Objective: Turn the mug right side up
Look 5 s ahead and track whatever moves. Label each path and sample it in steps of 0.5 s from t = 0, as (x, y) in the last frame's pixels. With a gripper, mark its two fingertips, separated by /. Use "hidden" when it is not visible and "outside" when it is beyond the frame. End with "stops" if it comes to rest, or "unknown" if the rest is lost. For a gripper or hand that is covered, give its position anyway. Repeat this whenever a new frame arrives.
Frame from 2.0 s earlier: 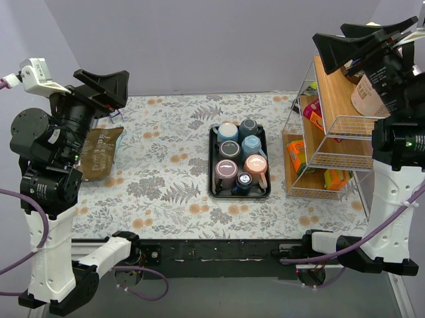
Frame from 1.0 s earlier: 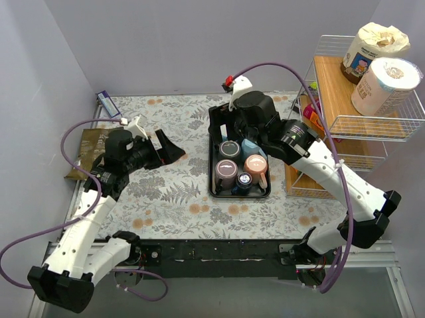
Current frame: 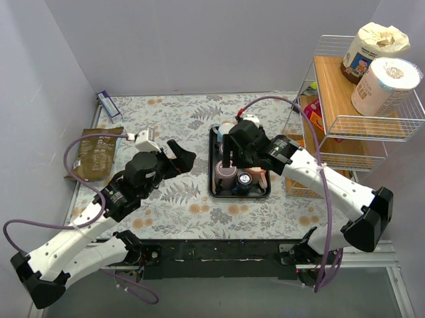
mauve mug: (226, 174) (226, 174) hidden hidden (223, 170) (217, 160) (220, 132) (218, 108) (212, 101) (208, 99) (207, 100)
robot's left gripper: (174, 159)/(195, 153) (156, 162)/(176, 153) (143, 162)/(164, 154) (135, 163)/(156, 155) (134, 165)/(155, 158) (149, 163)/(170, 157) (172, 144)/(190, 137) (191, 132)/(199, 121) (201, 130)/(200, 123) (206, 126)/(205, 119) (208, 121)/(207, 118)
robot's right gripper: (224, 161)/(243, 161) (218, 182)/(236, 188) (212, 183)/(225, 189) (218, 181)/(226, 185) (222, 182)/(222, 183) (218, 173)/(219, 173) (225, 142)/(225, 142) (218, 118)/(219, 118) (214, 115)/(215, 115) (212, 113)/(212, 114) (211, 116)/(212, 117)

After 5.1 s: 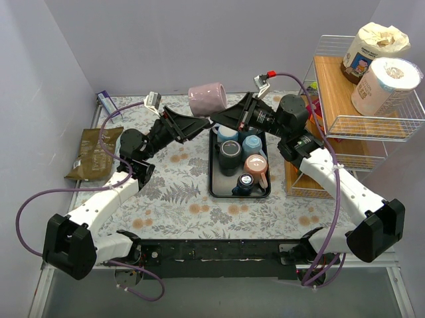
mauve mug: (207, 100) (210, 101) (212, 104) (202, 100) (172, 101) (147, 120) (140, 128) stops
robot's left gripper: (210, 121)/(209, 119) (212, 121)/(212, 120) (213, 122)/(213, 122) (208, 121)/(209, 120) (171, 116)/(174, 114) (138, 132)/(141, 132) (136, 139)/(139, 138) (137, 142)/(140, 141) (132, 134)/(146, 132) (124, 110)/(146, 105) (135, 120)/(157, 114)
robot's right gripper: (211, 117)/(212, 117) (213, 119)/(213, 119) (216, 122)/(216, 122) (214, 131)/(221, 132) (221, 143)/(231, 146) (227, 148)/(238, 150) (229, 149)/(240, 153) (230, 151)/(241, 154) (234, 155)/(248, 158) (241, 169)/(257, 171) (235, 177)/(257, 183)

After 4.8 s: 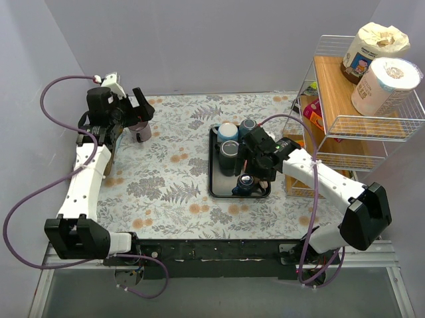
navy blue mug: (244, 184) (244, 184) (244, 184) (243, 184) (238, 182) (218, 143) (212, 121) (212, 113) (214, 114) (216, 114) (218, 117)
robot's left gripper: (131, 115)/(153, 109) (142, 133)/(161, 126) (147, 140)/(165, 130) (150, 144)/(167, 134) (161, 143)/(173, 133) (181, 144)/(186, 133) (204, 136)/(204, 128) (210, 130)/(208, 127) (212, 128)/(210, 128) (212, 127)/(211, 127) (213, 130)/(213, 130)
robot's right gripper: (237, 175)/(259, 179) (237, 179)/(257, 187) (238, 179)/(255, 186) (238, 180)/(253, 186) (232, 176)/(247, 181) (216, 142)/(229, 145) (211, 121)/(222, 119) (211, 119)/(220, 112) (213, 122)/(221, 112) (214, 123)/(222, 111) (216, 126)/(225, 115)

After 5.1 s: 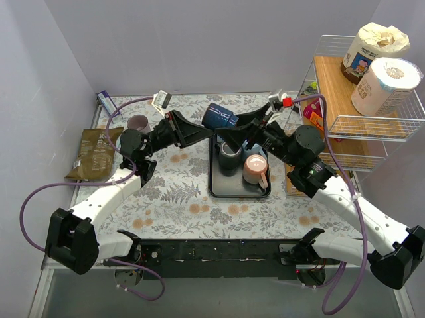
navy blue mug: (219, 118) (216, 113) (195, 103) (172, 118) (163, 125) stops
robot's left gripper: (214, 130)/(213, 130) (214, 123)/(214, 122) (190, 115)/(193, 114) (171, 126)/(175, 125) (165, 134)/(168, 134) (158, 135)/(161, 134) (152, 134)/(170, 129) (155, 110)/(176, 101) (158, 129)/(177, 121) (160, 141)/(179, 133) (160, 141)/(180, 133)
robot's right gripper: (216, 128)/(227, 117) (224, 126)/(241, 119) (234, 129)/(254, 127) (238, 134)/(258, 133) (241, 135)/(262, 136) (239, 136)/(259, 137) (239, 135)/(259, 137) (244, 144)/(266, 146) (247, 163)/(268, 161) (249, 182)/(268, 179) (252, 181)/(268, 178)

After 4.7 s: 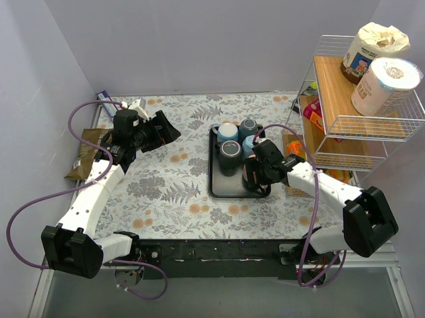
salmon pink mug: (255, 170) (255, 170) (254, 171) (245, 160) (230, 136) (219, 123) (210, 112) (210, 111) (211, 113) (202, 105) (193, 97)
robot's left gripper: (160, 141)/(180, 133) (160, 143)/(180, 135) (160, 148)/(179, 139) (164, 149)/(182, 140) (189, 146)/(196, 145) (212, 145)/(212, 149) (215, 138)/(214, 138) (218, 137)/(217, 136) (217, 138)/(217, 137) (212, 134)/(212, 133) (198, 115)/(201, 115)
robot's right gripper: (251, 182)/(268, 179) (255, 180)/(265, 178) (259, 179)/(260, 179) (252, 173)/(254, 173) (231, 142)/(233, 142) (215, 127)/(216, 128) (213, 128)/(214, 128) (213, 129)/(214, 129) (215, 131)/(215, 130) (213, 131)/(218, 129) (220, 138)/(229, 138)

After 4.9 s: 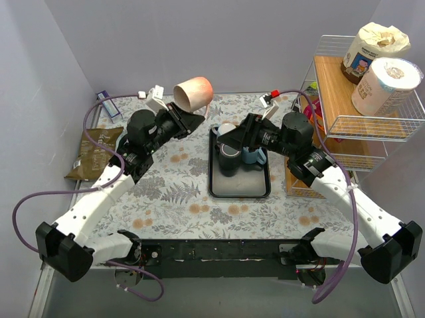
salmon pink mug: (193, 95) (191, 112) (184, 120) (181, 119) stops
robot's left gripper: (201, 117)/(203, 116) (188, 135)/(191, 134) (180, 137)/(182, 137) (181, 135)/(183, 135) (180, 135)/(182, 135) (179, 132)/(183, 132) (176, 125)/(187, 125) (170, 105)/(193, 100) (176, 123)/(197, 119) (176, 125)/(197, 121) (175, 127)/(197, 123)
robot's right gripper: (218, 137)/(227, 137) (225, 142)/(235, 142) (228, 144)/(238, 144) (229, 145)/(240, 145) (232, 144)/(242, 145) (234, 149)/(245, 151) (240, 154)/(253, 156) (248, 154)/(266, 150) (253, 161)/(267, 152) (254, 162)/(265, 153) (259, 157)/(260, 156)

